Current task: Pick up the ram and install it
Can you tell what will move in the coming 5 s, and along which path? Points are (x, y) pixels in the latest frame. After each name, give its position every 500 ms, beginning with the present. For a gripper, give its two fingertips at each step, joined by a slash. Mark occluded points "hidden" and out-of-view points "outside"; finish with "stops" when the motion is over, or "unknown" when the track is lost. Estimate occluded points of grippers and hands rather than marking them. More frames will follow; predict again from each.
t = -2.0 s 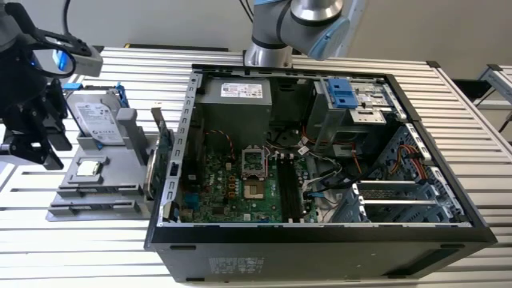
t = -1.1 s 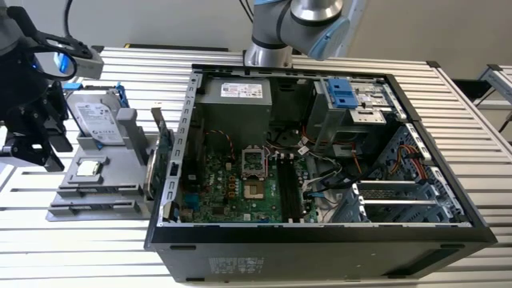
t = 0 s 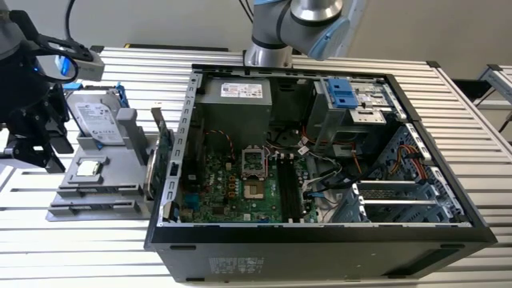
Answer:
gripper: (63, 162)/(63, 162) (63, 163)/(63, 163) (63, 163)/(63, 163) (64, 164)/(64, 164) (64, 165)/(64, 165) (65, 165)/(65, 165) (65, 166)/(65, 166) (65, 166)/(65, 166) (66, 166)/(66, 166) (68, 167)/(68, 167) (70, 169)/(70, 169)

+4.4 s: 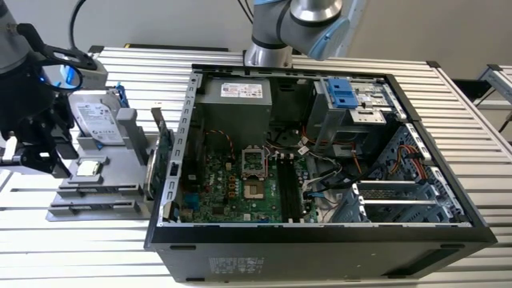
gripper: (68, 167)/(68, 167) (70, 169)/(70, 169) (71, 170)/(71, 170) (72, 171)/(72, 171) (72, 171)/(72, 171) (74, 173)/(74, 173) (75, 174)/(75, 174) (77, 176)/(77, 176) (78, 178)/(78, 178) (79, 180)/(79, 180) (81, 182)/(81, 182)

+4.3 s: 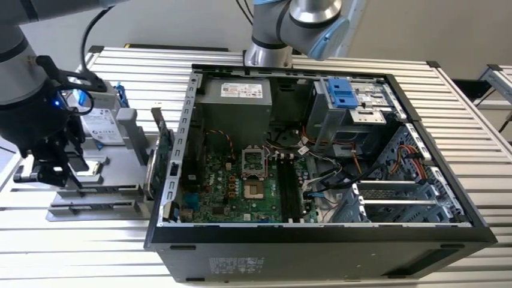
gripper: (79, 179)/(79, 179) (80, 181)/(80, 181) (82, 183)/(82, 183) (83, 185)/(83, 185) (83, 187)/(83, 187) (84, 190)/(84, 190) (85, 192)/(85, 192) (86, 195)/(86, 195) (87, 197)/(87, 197) (89, 199)/(89, 199) (90, 200)/(90, 200)

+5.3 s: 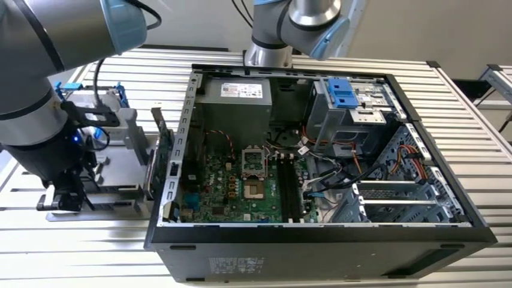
gripper: (91, 201)/(91, 201) (92, 203)/(92, 203) (93, 204)/(93, 204) (94, 206)/(94, 206) (96, 207)/(96, 207) (96, 207)/(96, 207) (96, 207)/(96, 207) (100, 183)/(86, 226) (100, 183)/(86, 226) (96, 207)/(96, 207) (96, 207)/(96, 207)

